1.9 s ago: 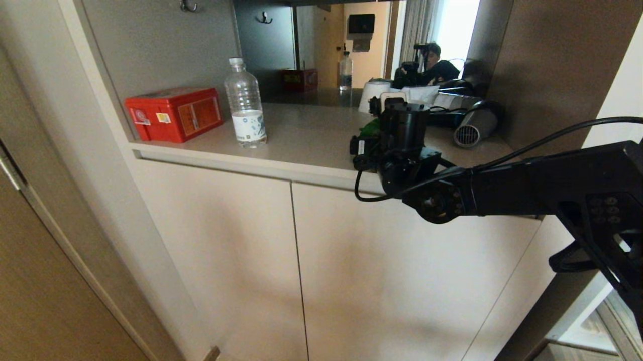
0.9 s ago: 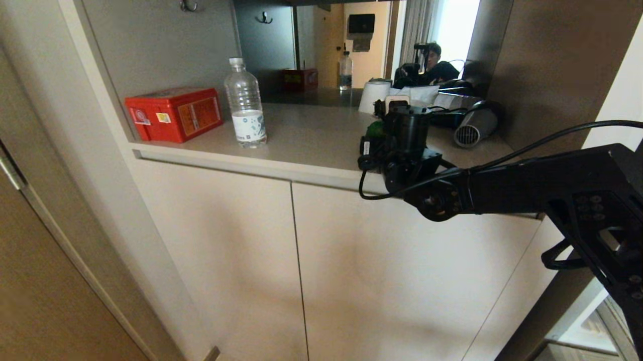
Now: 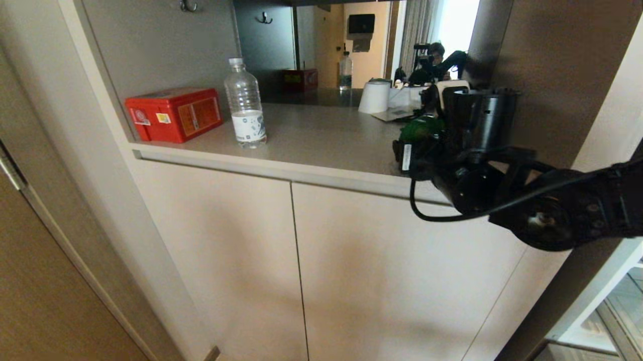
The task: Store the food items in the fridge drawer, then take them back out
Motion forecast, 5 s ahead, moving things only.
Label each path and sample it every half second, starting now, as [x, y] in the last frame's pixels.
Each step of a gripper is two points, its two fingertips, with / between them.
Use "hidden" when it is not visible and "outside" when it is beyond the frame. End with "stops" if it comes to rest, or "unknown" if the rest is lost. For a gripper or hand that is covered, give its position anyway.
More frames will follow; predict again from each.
green bell pepper: [425, 138] [509, 189] [552, 217] [566, 225] [573, 238] [526, 225] [480, 213] [442, 204] [438, 209] [434, 215] [430, 226]
round orange-brown food item: hidden hidden hidden [513, 307] [414, 277] [406, 276] [398, 275] [392, 274] stops
clear plastic fridge drawer: hidden hidden [617, 317] [556, 291] [457, 257] [450, 255] [444, 252] [438, 251] stops
silver fridge door: hidden hidden hidden hidden [611, 207] [604, 209] [596, 211] [591, 213] stops
robot's right gripper: [400, 139]/[444, 138] [467, 189]/[520, 188] [501, 215]/[556, 213] [511, 223]/[568, 220] [515, 235]/[570, 231] [473, 190]/[521, 196] [427, 181]/[462, 194] [425, 196]/[455, 211] [422, 200]/[449, 216] [418, 208]/[445, 223] [416, 211]/[446, 228]

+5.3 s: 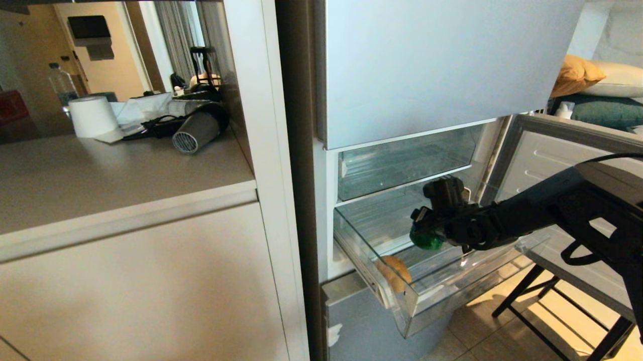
green bell pepper: [428, 234] [423, 241] [423, 241] [423, 241] [423, 241] [423, 241] [423, 241] [420, 238] [408, 228] [387, 212] [376, 204]
round orange-brown food item: [392, 274] [392, 274] [392, 274] [392, 274] [392, 274] [392, 274] [392, 274] [389, 271] [378, 257] [359, 235] [349, 223]
clear plastic fridge drawer: [438, 251] [438, 251] [438, 251] [438, 251] [438, 251] [438, 251] [438, 251] [434, 248] [420, 236] [403, 219] [395, 210]
robot's right gripper: [415, 212]/[447, 229] [413, 203]/[446, 221] [420, 193]/[453, 209] [446, 192]/[448, 193] [470, 212]/[471, 213] [546, 286]/[548, 287] [528, 289]/[529, 290] [494, 267]/[495, 268] [468, 246]/[469, 247] [442, 227]/[443, 227] [428, 214]/[428, 214]

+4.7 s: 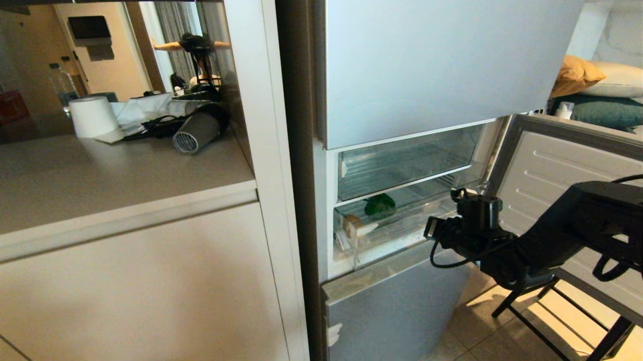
green bell pepper: [380, 207] [373, 201] [373, 201] [373, 201] [373, 201] [372, 200] [370, 199] stops
clear plastic fridge drawer: [398, 213] [393, 208] [393, 208] [393, 207] [392, 207] [391, 206] stops
robot's right gripper: [432, 219]/[433, 219] [426, 211]/[427, 211] [432, 214]/[432, 215] [439, 220]/[440, 220] [428, 214]/[429, 214] [415, 206]/[415, 206] [409, 201]/[410, 201] [404, 201]/[404, 201] [416, 217]/[416, 217] [474, 230]/[475, 230] [619, 255]/[621, 255]

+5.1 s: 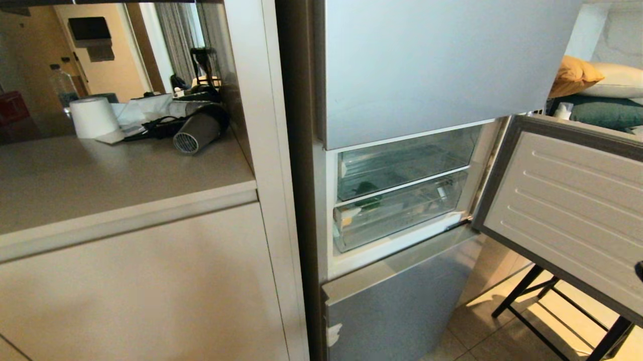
green bell pepper: [368, 197] [368, 197] [368, 197] [368, 197] [329, 199] [270, 203] [240, 206] stops
round orange-brown food item: [345, 217] [345, 217] [345, 217] [345, 217] [305, 222] [245, 231] [213, 236] stops
clear plastic fridge drawer: [388, 203] [388, 203] [388, 203] [388, 203] [346, 204] [284, 206] [252, 208] stops
silver fridge door: [591, 213] [591, 213] [591, 213] [591, 213] [553, 205] [497, 193] [468, 187] stops
robot's right gripper: [642, 263]/outside outside outside outside outside outside outside outside outside outside outside

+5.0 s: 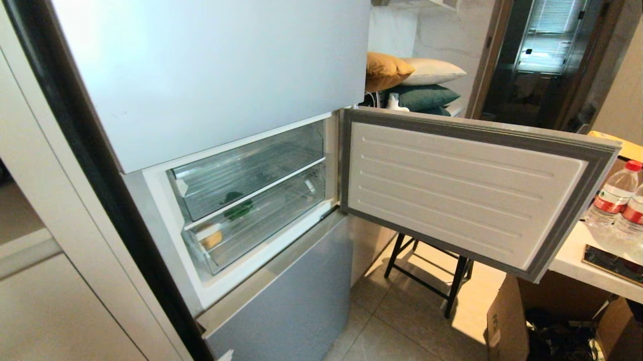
silver fridge door: [465, 187] [465, 187] [465, 187] [465, 187] [465, 187] [465, 187] [465, 187] [465, 187] [467, 192] [466, 202] [455, 213]
robot's right gripper: outside outside outside outside outside [641, 175]/[642, 176] [618, 176]/[619, 176] [603, 180]/[603, 180] [601, 185]/[602, 186] [589, 189]/[589, 190] [577, 197]/[577, 197]

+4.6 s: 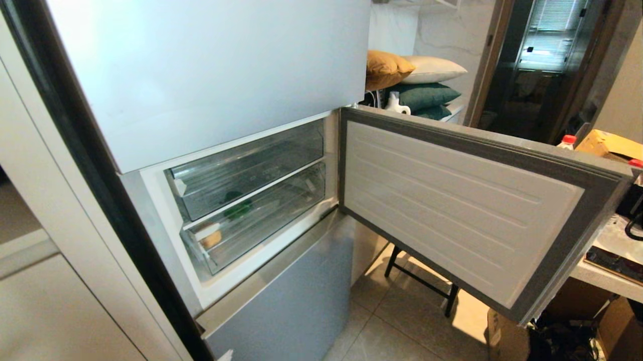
silver fridge door: [465, 205] [452, 215] [439, 226] [417, 236] [387, 240] [319, 236] [281, 227] [263, 216] [255, 212] stops
robot's right gripper: [588, 191]/[588, 191] [571, 199]/[572, 200] [545, 228]/[545, 228] [508, 223]/[508, 223] [419, 216]/[420, 215] [342, 205]/[342, 205] [291, 187]/[292, 187] [287, 206]/[288, 206] [332, 225]/[333, 224] [535, 237]/[536, 237] outside

